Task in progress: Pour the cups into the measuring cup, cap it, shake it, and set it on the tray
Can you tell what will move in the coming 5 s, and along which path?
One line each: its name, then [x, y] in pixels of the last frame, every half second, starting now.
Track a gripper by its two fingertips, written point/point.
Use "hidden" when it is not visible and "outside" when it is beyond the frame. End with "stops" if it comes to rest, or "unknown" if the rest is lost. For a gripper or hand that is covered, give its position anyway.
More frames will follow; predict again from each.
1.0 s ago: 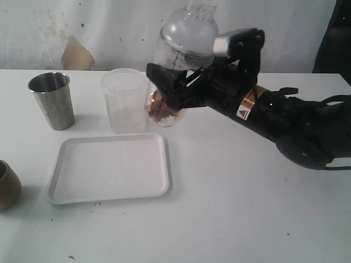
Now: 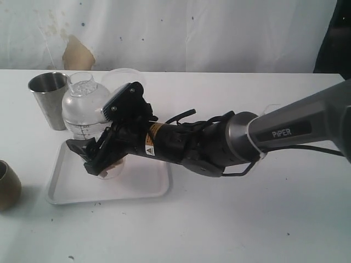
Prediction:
clear shaker measuring cup: [93, 125] [96, 134] [99, 135] [96, 138] stops
robot's right gripper: [71, 143]/[102, 115] [76, 145]/[107, 120] [76, 144]/[107, 118] [75, 157]/[109, 126] [86, 163]/[120, 133] [128, 170]/[158, 142] [213, 149]/[213, 148] [266, 140]/[266, 140] [301, 91]/[301, 91] [350, 117]/[350, 117] outside

